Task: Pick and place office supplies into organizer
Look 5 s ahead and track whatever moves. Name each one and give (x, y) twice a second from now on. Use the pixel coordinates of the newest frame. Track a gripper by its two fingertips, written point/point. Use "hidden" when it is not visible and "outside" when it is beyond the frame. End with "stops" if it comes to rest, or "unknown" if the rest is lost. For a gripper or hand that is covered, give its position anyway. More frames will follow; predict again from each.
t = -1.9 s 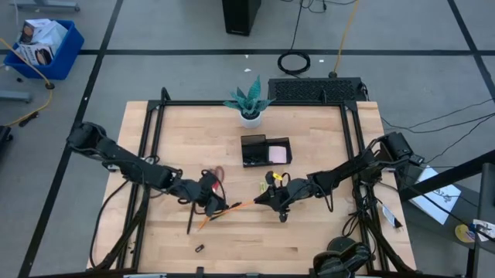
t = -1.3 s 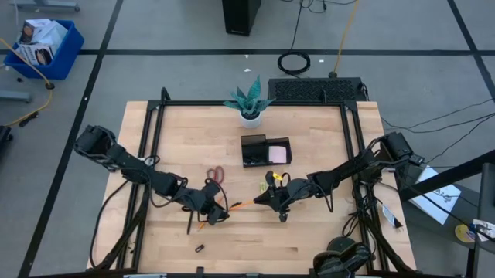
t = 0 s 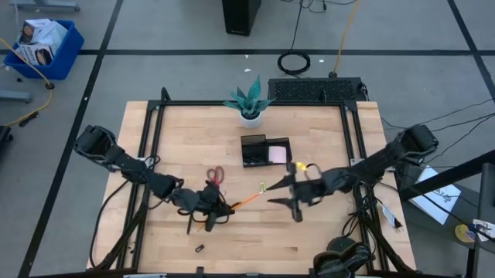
orange pencil: (241, 204) (241, 199) (244, 196) (246, 197) (248, 199) (248, 199) (248, 200) (249, 198) (250, 194) (251, 188) (251, 180)
robot's left gripper: (235, 212)/(235, 212) (239, 205)/(239, 206) (240, 202)/(240, 203) (240, 202)/(240, 203) (240, 201)/(240, 203) (240, 202)/(240, 202) (240, 201)/(240, 201) (240, 200)/(240, 200) (241, 194)/(241, 195) (241, 191)/(241, 191) (242, 184)/(242, 184)
robot's right gripper: (268, 199)/(267, 190) (281, 181)/(279, 171) (263, 193)/(259, 182) (257, 196)/(254, 187) (255, 191)/(255, 191) (263, 198)/(262, 196) (275, 200)/(272, 193) (277, 203)/(272, 192) (274, 191)/(271, 180) (274, 192)/(271, 181) (269, 187)/(267, 175)

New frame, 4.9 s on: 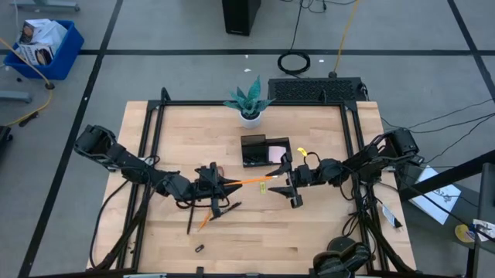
orange pencil: (251, 181) (251, 178) (251, 177) (252, 175) (255, 165) (258, 153) (266, 139) (269, 138) (263, 140) (260, 142) (260, 144)
robot's left gripper: (242, 184)/(242, 184) (242, 181)/(242, 182) (242, 180)/(242, 180) (242, 181)/(242, 181) (233, 164)/(236, 174) (216, 159)/(219, 174) (217, 158)/(219, 173) (211, 154)/(211, 168) (210, 151)/(211, 164) (211, 151)/(211, 165) (212, 157)/(211, 168)
robot's right gripper: (268, 188)/(266, 176) (267, 187)/(265, 174) (265, 179)/(263, 170) (265, 178)/(264, 176) (262, 174)/(262, 173) (264, 152)/(264, 151) (265, 132)/(265, 131) (265, 135)/(265, 134) (260, 138)/(260, 137) (254, 140)/(255, 136) (250, 161)/(251, 155)

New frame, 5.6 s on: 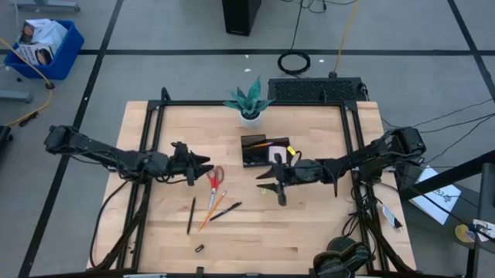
red-handled scissors: (214, 185) (214, 185) (214, 185) (214, 185) (214, 185) (211, 185) (210, 186) (213, 186) (218, 186) (228, 179) (235, 162)
robot's left gripper: (211, 159)/(214, 166) (213, 167)/(219, 170) (223, 170)/(232, 172) (224, 169)/(235, 169) (218, 169)/(229, 169) (220, 171)/(230, 170) (220, 174)/(227, 174) (226, 173)/(227, 173) (234, 176)/(235, 177) (243, 174)/(244, 174) (248, 158)/(249, 158)
robot's right gripper: (256, 184)/(256, 178) (266, 200)/(265, 193) (272, 205)/(270, 199) (281, 215)/(279, 209) stops

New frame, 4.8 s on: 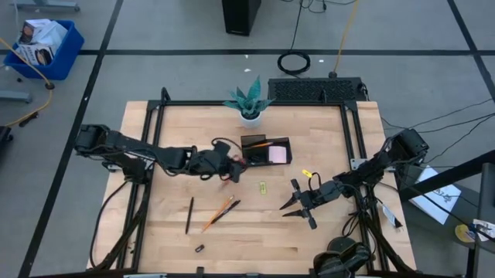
red-handled scissors: (234, 168) (237, 153) (241, 146) (244, 140) (248, 134) (253, 135) (255, 136) (257, 137) stops
robot's left gripper: (246, 164)/(247, 165) (249, 150)/(250, 150) (248, 127)/(249, 128) (252, 124)/(253, 125) (258, 130)/(259, 131) (257, 125)/(263, 130) (258, 128)/(266, 133) (258, 141)/(265, 147) (253, 170)/(259, 179) (244, 189)/(250, 201) (231, 222)/(235, 234)

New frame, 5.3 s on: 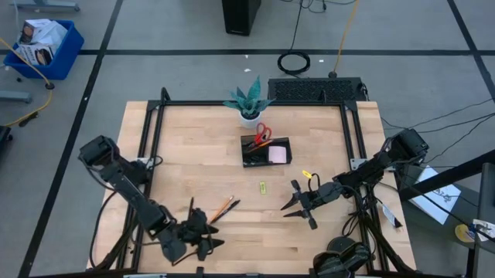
robot's left gripper: (220, 232)/(224, 243) (220, 244)/(225, 259) (216, 246)/(223, 260) (201, 239)/(211, 251) (200, 235)/(210, 246) (188, 241)/(199, 252) (191, 238)/(201, 249) (194, 240)/(201, 250) (195, 243)/(199, 248) (198, 243)/(200, 245) (204, 239)/(204, 240)
robot's right gripper: (283, 216)/(281, 211) (283, 216)/(281, 211) (302, 209)/(299, 203) (311, 204)/(308, 199) stops

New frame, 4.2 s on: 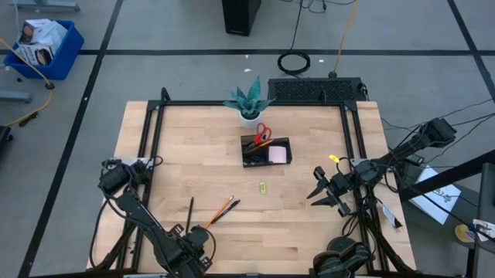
robot's left gripper: (196, 243)/(199, 247) (201, 242)/(201, 242) (209, 234)/(209, 235) (225, 212)/(226, 213) (245, 180)/(245, 180) (257, 157)/(257, 157) (256, 149)/(257, 149) (258, 150)/(258, 151) (257, 150)/(258, 150) (256, 147)/(262, 153) (252, 164)/(256, 172)

